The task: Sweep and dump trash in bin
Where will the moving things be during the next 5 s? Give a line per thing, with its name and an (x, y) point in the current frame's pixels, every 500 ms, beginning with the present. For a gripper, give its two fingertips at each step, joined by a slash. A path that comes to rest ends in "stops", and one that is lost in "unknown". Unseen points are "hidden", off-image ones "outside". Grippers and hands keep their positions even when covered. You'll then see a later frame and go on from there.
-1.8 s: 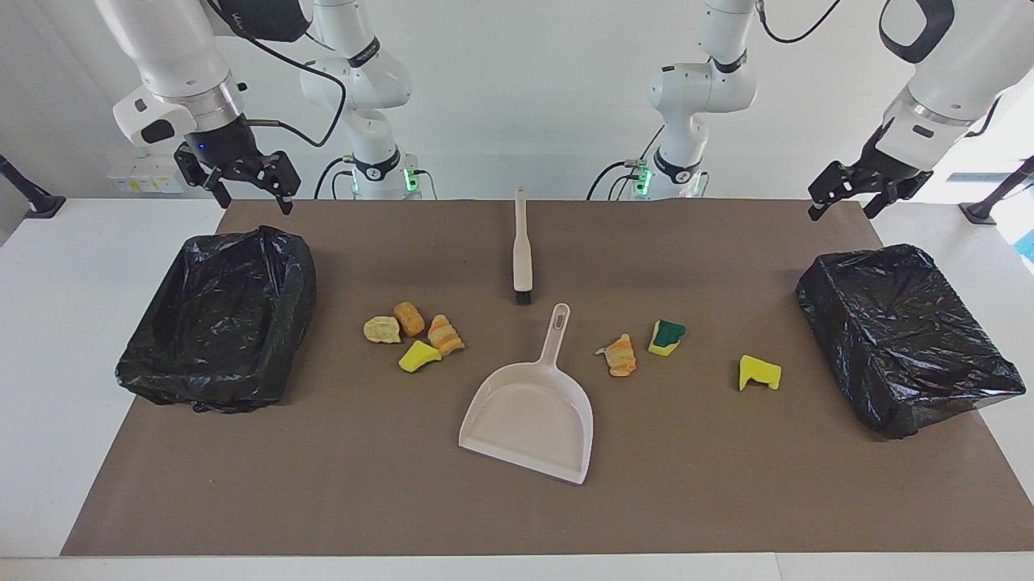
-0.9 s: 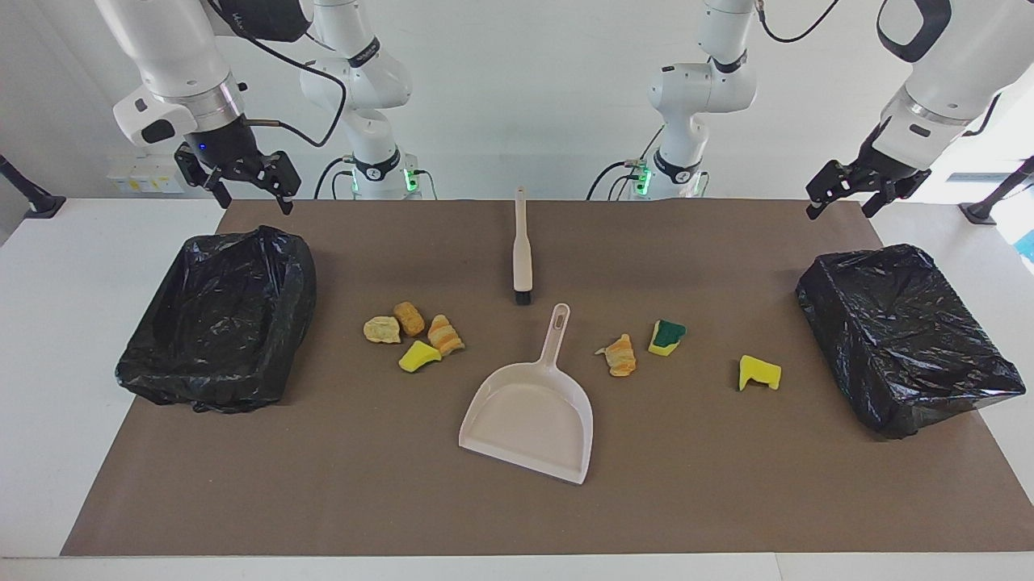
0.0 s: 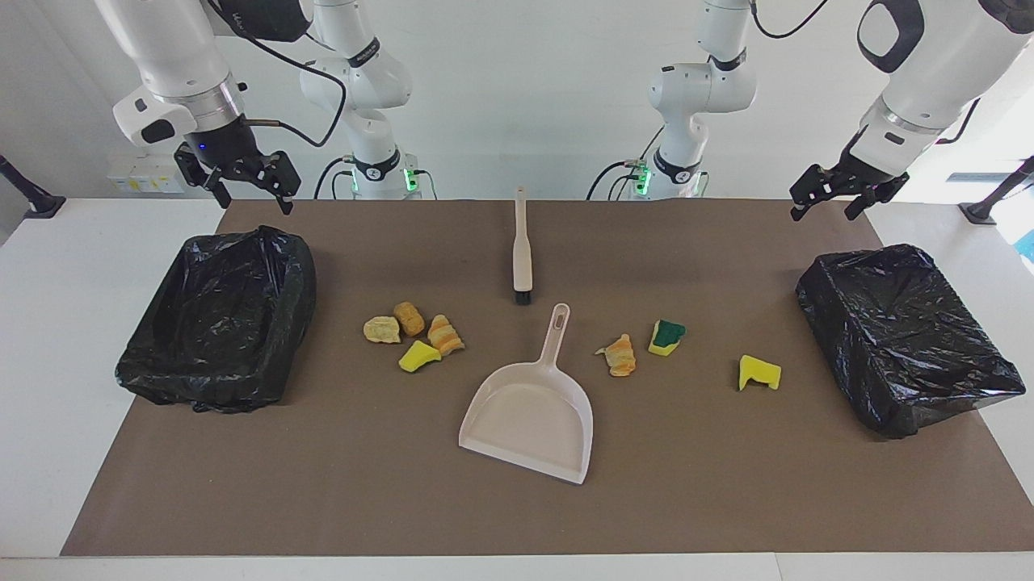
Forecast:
beige dustpan: (530, 410) (530, 410) (530, 410) (530, 410) (530, 410) (530, 410) (530, 410) (530, 410) (531, 414) (520, 420) (487, 387)
beige hand brush: (522, 250) (522, 250) (522, 250) (522, 250) (522, 250) hidden hidden hidden hidden (583, 245) (639, 270)
robot's left gripper: (798, 217)/(848, 215) (762, 230)/(813, 231) (694, 249)/(743, 254) (583, 256)/(626, 261) (526, 232)/(565, 238) (502, 217)/(540, 223) (507, 223)/(533, 227) (515, 227)/(529, 229) (527, 226)/(537, 227) (562, 219)/(573, 218) (622, 234)/(634, 232)
robot's right gripper: (229, 204)/(286, 210) (229, 204)/(286, 210) (236, 204)/(293, 209) (305, 224)/(356, 231) (411, 286)/(457, 300) (492, 303)/(536, 318) (534, 319)/(578, 331) (538, 325)/(579, 335) (553, 337)/(568, 341) (541, 339)/(557, 342) (476, 302)/(493, 301)

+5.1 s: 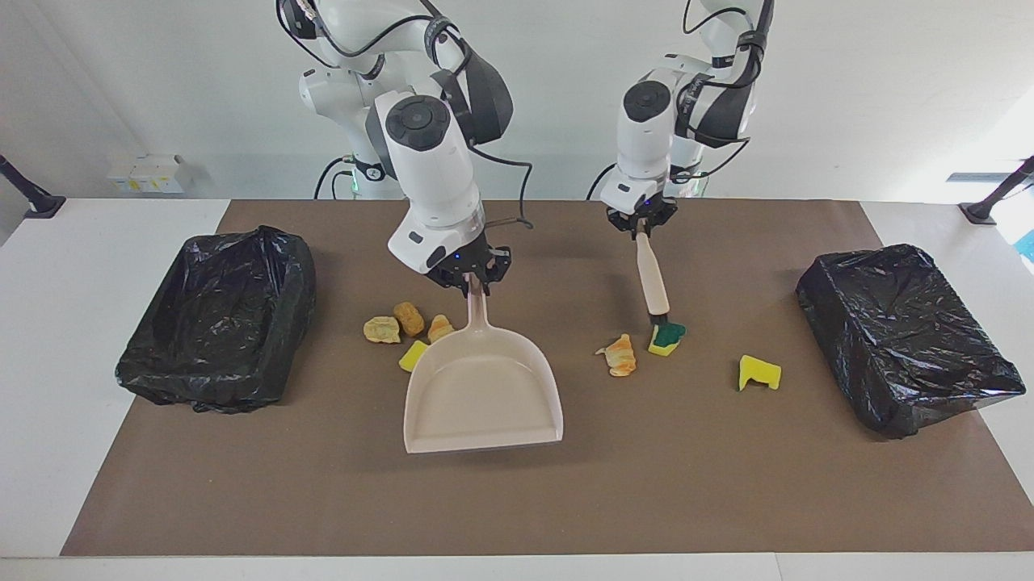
beige dustpan: (481, 381) (500, 358) (511, 339) (520, 325) stops
beige hand brush: (649, 274) (743, 328) (802, 362) (767, 362) (707, 349) (651, 328) (596, 306) (560, 291) (597, 307) (618, 348) (565, 324)
notched yellow sponge piece: (759, 373) (759, 373) (759, 373) (731, 369) (679, 358) (623, 343) (566, 327) (528, 307) stops
green and yellow sponge piece: (666, 337) (666, 337) (666, 337) (666, 337) (653, 334) (620, 318) (581, 299) (565, 286) (581, 300) (570, 323) (548, 303)
torn croissant piece: (619, 355) (619, 355) (619, 355) (619, 355) (619, 355) (602, 359) (581, 364) (574, 366) (572, 369) (572, 370) (525, 346)
robot's left gripper: (633, 239)/(645, 237) (731, 291)/(744, 290) (806, 322)/(820, 321) (757, 322)/(770, 323) (699, 306)/(711, 308) (659, 298)/(671, 300) (600, 276)/(611, 280) (560, 253)/(571, 257) (597, 264)/(609, 267) (623, 309)/(635, 312) (570, 286)/(581, 290)
robot's right gripper: (467, 294)/(484, 292) (434, 289)/(448, 280) (428, 298)/(437, 286) (447, 303)/(452, 289) stops

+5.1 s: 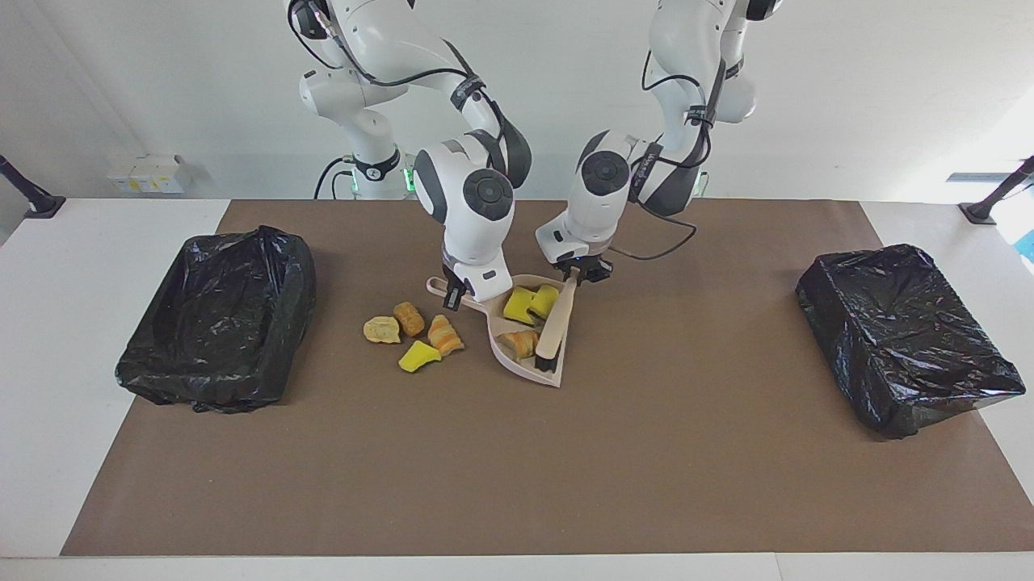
beige dustpan: (519, 324) (521, 327) (512, 337) (439, 333) (291, 293) (182, 266) (145, 265) (138, 271) (137, 270) (141, 268) (148, 258)
beige hand brush: (557, 320) (579, 318) (626, 313) (613, 276) (579, 249) (560, 233) stops
notched yellow sponge piece: (520, 305) (517, 309) (507, 318) (435, 311) (292, 272) (185, 247) (152, 249) (163, 262) (184, 273) (192, 274) (208, 278)
green and yellow sponge piece: (545, 300) (544, 302) (539, 316) (470, 311) (324, 273) (217, 250) (186, 252) (197, 262) (218, 272) stops
torn croissant piece: (519, 342) (518, 340) (503, 352) (425, 347) (278, 307) (171, 279) (151, 282) (189, 296) (245, 304) stops
robot's left gripper: (565, 281)/(576, 284) (580, 280)/(592, 283) (624, 270)/(636, 271) (593, 232)/(604, 231) (555, 208)/(566, 208) (546, 208)/(556, 208) (547, 222)/(579, 218) (603, 266)/(642, 260) (674, 295)/(717, 291) (730, 285)/(777, 287) (767, 259)/(818, 261)
robot's right gripper: (452, 303)/(456, 290) (452, 303)/(457, 290) (448, 309)/(454, 297) (367, 299)/(377, 286) (197, 263)/(208, 250) (80, 224)/(92, 211) (34, 223)/(46, 209) (33, 235)/(43, 220) (21, 229)/(31, 214) (37, 231)/(46, 215) (45, 219)/(55, 203)

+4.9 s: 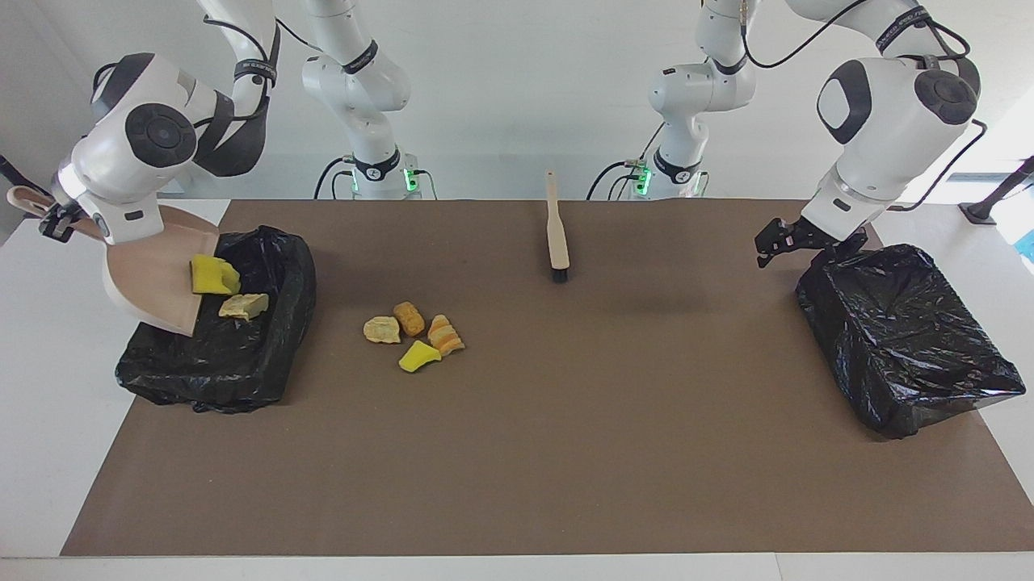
beige dustpan: (147, 263) (150, 234) (273, 272) (414, 326) (524, 367) (582, 370) (577, 372) stops
notched yellow sponge piece: (208, 274) (204, 296) stops
robot's left gripper: (764, 264)/(814, 266) (778, 243)/(831, 245) (778, 246)/(832, 249) (779, 250)/(833, 253) (778, 249)/(832, 254) (774, 249)/(828, 254) (772, 253)/(825, 258) (765, 261)/(818, 266) (702, 291)/(753, 298) (617, 310)/(665, 318) (562, 302)/(607, 308)
robot's right gripper: (48, 222)/(57, 205) (42, 174)/(56, 159) (194, 187)/(212, 178) (386, 243)/(403, 240) (514, 288)/(530, 287) (565, 296)/(580, 295) (560, 302)/(576, 301) (526, 288)/(571, 288) (505, 201)/(551, 200) (519, 176)/(558, 173) (531, 187)/(567, 186)

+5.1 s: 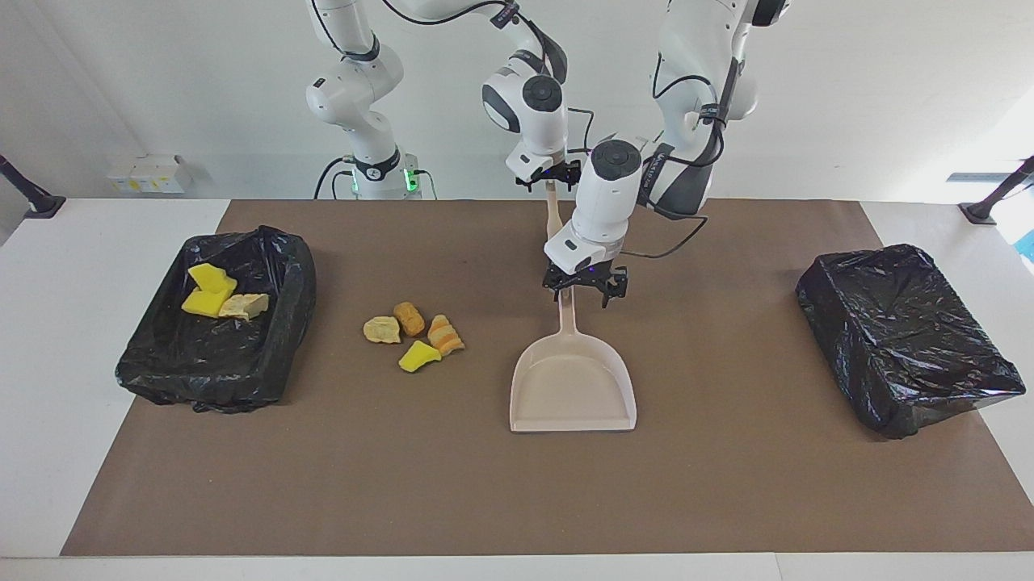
beige dustpan: (572, 374) (572, 374) (569, 373) (577, 382) (591, 367) (606, 350) (617, 334) (598, 323) (592, 326) stops
beige hand brush: (557, 232) (556, 232) (539, 229) (483, 212) (441, 246) (400, 281) (367, 313) (401, 311) (455, 306) (507, 299) (522, 301)
pale bread piece: (381, 329) (381, 329) (381, 329) (381, 329) (382, 328) (382, 327) (385, 326) (413, 324) (467, 324) (516, 329) (533, 329)
brown bread nugget: (409, 318) (409, 318) (409, 318) (409, 318) (409, 318) (409, 318) (410, 317) (433, 312) (480, 306) (507, 301) (518, 302)
striped croissant piece: (444, 334) (444, 334) (444, 334) (444, 334) (444, 334) (444, 334) (445, 334) (456, 334) (500, 333) (542, 341) (556, 344)
yellow sponge wedge: (418, 355) (418, 355) (418, 355) (418, 355) (418, 355) (418, 355) (418, 355) (427, 355) (471, 354) (517, 359) (535, 361)
robot's left gripper: (557, 301)/(601, 307) (553, 302)/(590, 304) (557, 302)/(572, 302) (571, 307)/(586, 308) (652, 314)/(667, 320) (708, 304)/(721, 315) (689, 296)/(696, 309) (673, 291)/(678, 304) (661, 290)/(667, 302) stops
robot's right gripper: (532, 189)/(568, 188) (545, 193)/(559, 193) (540, 190)/(551, 191) (482, 168)/(494, 169) (392, 218)/(405, 218) (359, 247)/(371, 248) (361, 258)/(373, 259) (401, 257)/(413, 258) (459, 257)/(470, 257) (524, 250)/(535, 250) (532, 228)/(543, 227)

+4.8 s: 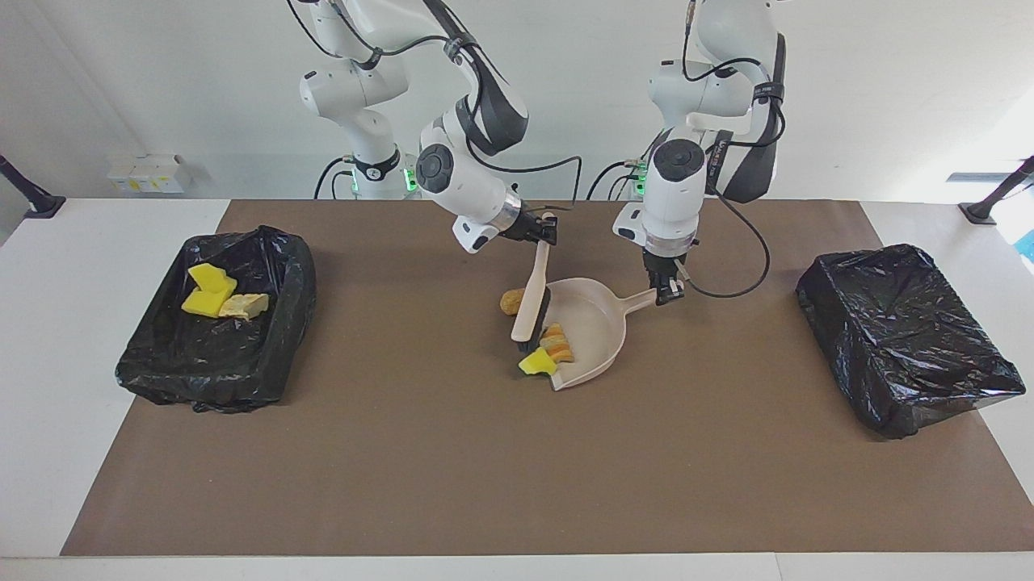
beige dustpan: (586, 326) (586, 326) (586, 326) (586, 326) (587, 328) (590, 329) (620, 327) (688, 320) (777, 308) (861, 289) (919, 286)
beige hand brush: (532, 295) (510, 307) (491, 317) (528, 304) (526, 283) (510, 257) (497, 241) (515, 247) (524, 256) (523, 261) (515, 261)
pale bread piece: (535, 329) (531, 328) (529, 327) (551, 316) (558, 316) (562, 318) (592, 315) (658, 307) (745, 295) (828, 277) (885, 276)
brown bread nugget: (517, 302) (519, 303) (521, 303) (547, 296) (558, 296) (563, 297) (589, 294) (652, 285) (737, 272) (815, 254) (872, 253)
striped croissant piece: (556, 344) (556, 344) (557, 344) (581, 343) (588, 345) (592, 346) (623, 345) (693, 339) (786, 327) (876, 307) (935, 303)
yellow sponge wedge: (536, 361) (534, 361) (532, 360) (562, 357) (570, 361) (572, 362) (605, 361) (679, 357) (773, 345) (864, 324) (923, 323)
robot's left gripper: (654, 293)/(660, 305) (654, 294)/(660, 305) (654, 294)/(660, 305) (654, 293)/(660, 305) (653, 293)/(659, 304) (656, 298)/(663, 309) (688, 299)/(694, 311) (761, 290)/(770, 303) (853, 279)/(864, 292) (933, 250)/(946, 262) (1005, 239)/(1019, 251)
robot's right gripper: (542, 242)/(553, 242) (479, 235)/(491, 232) (451, 273)/(462, 268) (494, 261)/(505, 256) (505, 250)/(516, 245) (486, 203)/(498, 200) (481, 190)/(492, 190) (511, 197)/(523, 196) (518, 212)/(529, 212) (518, 215)/(529, 214) (505, 222)/(537, 220)

